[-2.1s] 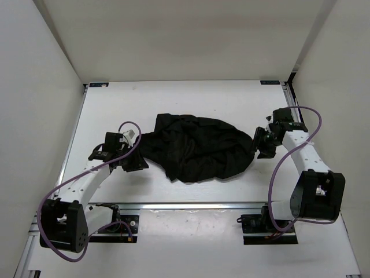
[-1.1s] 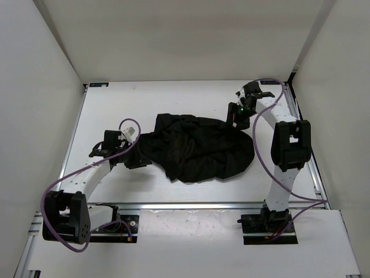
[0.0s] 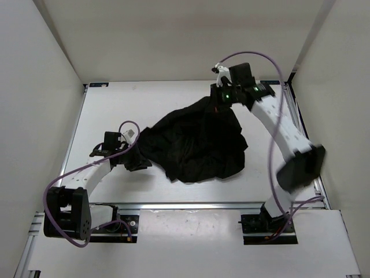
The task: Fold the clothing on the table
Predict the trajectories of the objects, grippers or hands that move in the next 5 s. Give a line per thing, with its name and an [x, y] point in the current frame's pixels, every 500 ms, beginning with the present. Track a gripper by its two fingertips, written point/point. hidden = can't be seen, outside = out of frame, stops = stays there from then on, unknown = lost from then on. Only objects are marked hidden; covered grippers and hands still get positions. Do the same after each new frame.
black pleated skirt: [197, 144] [198, 171] [194, 175] [194, 175] [194, 175] [205, 148] [210, 127] [210, 119] [210, 119] [210, 119] [201, 121]
robot's left gripper: [147, 166]/[151, 164] [147, 171]/[151, 169] [149, 161]/[153, 159] [149, 164]/[152, 162] [147, 165]/[151, 163] [147, 164]/[151, 161] [148, 163]/[152, 161] [153, 167]/[156, 164] [186, 148]/[188, 145] [197, 152]/[201, 149] [182, 147]/[182, 147]
robot's right gripper: [205, 111]/[205, 111] [227, 172]/[237, 170] [209, 141]/[217, 140] [194, 127]/[200, 126] [196, 141]/[196, 141] [200, 109]/[200, 109] [211, 76]/[211, 76] [223, 147]/[226, 147] [230, 134]/[233, 134] [240, 131]/[242, 131] [249, 132]/[252, 132]

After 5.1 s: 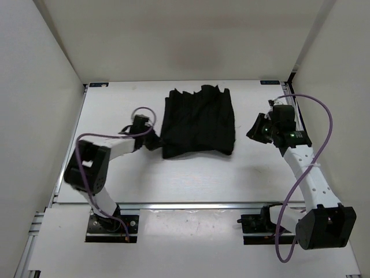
black pleated skirt: [199, 122] [186, 131] [184, 132] [183, 133] [183, 133] [182, 133] [181, 133] [187, 137] [190, 138] [192, 136] [195, 118]
robot's left gripper: [166, 144]/[166, 144] [157, 156]/[157, 156] [155, 159]/[155, 159] [153, 160]/[153, 160] [153, 160]/[153, 160] [152, 160]/[152, 160] [151, 161]/[151, 161] [147, 165]/[153, 160] [154, 172]/[160, 165] [152, 169]/[152, 169] [155, 158]/[155, 158]
robot's right gripper: [247, 134]/[250, 135] [223, 156]/[227, 158] [222, 164]/[226, 167] [224, 158]/[228, 161] [216, 163]/[219, 166] [217, 159]/[220, 161] [211, 162]/[213, 164] [226, 161]/[226, 161] [227, 170]/[227, 170] [230, 166]/[230, 166] [230, 149]/[230, 149]

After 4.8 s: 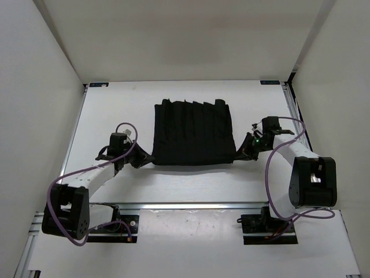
black pleated skirt: [194, 134] [198, 96] [199, 118] [187, 139] [197, 139] [196, 96] [201, 145] [204, 163] [209, 159] [216, 156] [217, 157]
robot's left gripper: [154, 159]/[154, 159] [160, 106]/[160, 106] [150, 87]/[150, 87] [149, 123]/[149, 123] [154, 102]/[154, 102] [147, 87]/[147, 87] [161, 164]/[161, 164] [160, 158]/[160, 158] [169, 143]/[169, 143] [178, 127]/[183, 115] [178, 117]/[178, 117]
robot's right gripper: [233, 158]/[233, 158] [235, 98]/[235, 98] [245, 102]/[245, 102] [256, 114]/[256, 114] [241, 106]/[241, 106] [246, 89]/[246, 89] [244, 163]/[244, 163] [241, 169]/[241, 169] [241, 167]/[241, 167] [246, 169]/[247, 171] [263, 148]/[268, 152]

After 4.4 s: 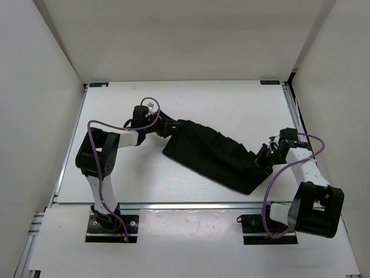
black pleated skirt: [216, 156] [217, 156] [217, 157] [214, 158] [204, 158] [193, 159] [189, 159] [189, 159] [189, 159] [191, 160] [195, 160]
robot's left gripper: [178, 129]/[181, 124] [178, 118]/[178, 116] [192, 128]/[192, 128] [182, 143]/[182, 143] [156, 157]/[156, 157] [147, 130]/[147, 130] [143, 147]/[143, 147] [142, 152]/[142, 152] stops
robot's right gripper: [245, 169]/[245, 169] [261, 151]/[267, 156] [249, 155]/[253, 157] [240, 163]/[243, 165] [236, 151]/[240, 153] [223, 141]/[228, 143] [222, 141]/[228, 143] [217, 138]/[223, 140] [210, 139]/[215, 140] [216, 145]/[216, 145] [229, 145]/[229, 145]

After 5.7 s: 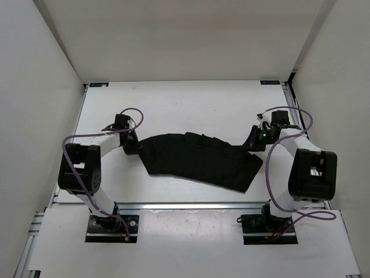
black pleated skirt: [201, 160] [204, 161] [204, 160] [202, 160] [197, 156] [185, 148] [184, 148] [184, 148] [181, 147] [183, 149] [201, 152]
robot's left gripper: [141, 152]/[141, 152] [140, 154]/[140, 154] [140, 155]/[140, 155] [145, 152]/[147, 150] [150, 159]/[152, 157] [145, 159]/[147, 157] [140, 148]/[141, 148] [119, 148]/[119, 148] [126, 160]/[126, 160] [149, 159]/[149, 159] [170, 167]/[170, 167]
robot's right gripper: [241, 149]/[241, 149] [246, 152]/[246, 152] [246, 153]/[252, 155] [221, 151]/[225, 152] [211, 160]/[215, 162] [205, 141]/[211, 143] [238, 155]/[247, 160] [227, 151]/[235, 157] [214, 152]/[218, 156] [224, 157]/[224, 157] [238, 149]/[238, 149]

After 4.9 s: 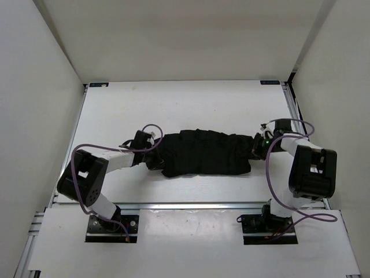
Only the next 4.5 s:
black pleated skirt: [203, 153] [192, 145] [180, 147] [174, 148] [170, 148] stops
robot's left gripper: [168, 167]/[168, 167] [170, 167]/[170, 167] [166, 165]/[166, 165] [163, 163]/[163, 163] [158, 163]/[158, 163] [146, 162]/[146, 162] [161, 139]/[161, 139] [154, 166]/[154, 166] [145, 149]/[150, 144] [137, 178]/[142, 174]
robot's right gripper: [241, 157]/[241, 157] [209, 137]/[209, 137] [175, 139]/[175, 139] [166, 147]/[166, 147] [158, 146]/[160, 150] [178, 122]/[179, 123] [195, 129]/[195, 129] [200, 132]/[200, 132] [216, 127]/[219, 130] [234, 142]/[238, 145]

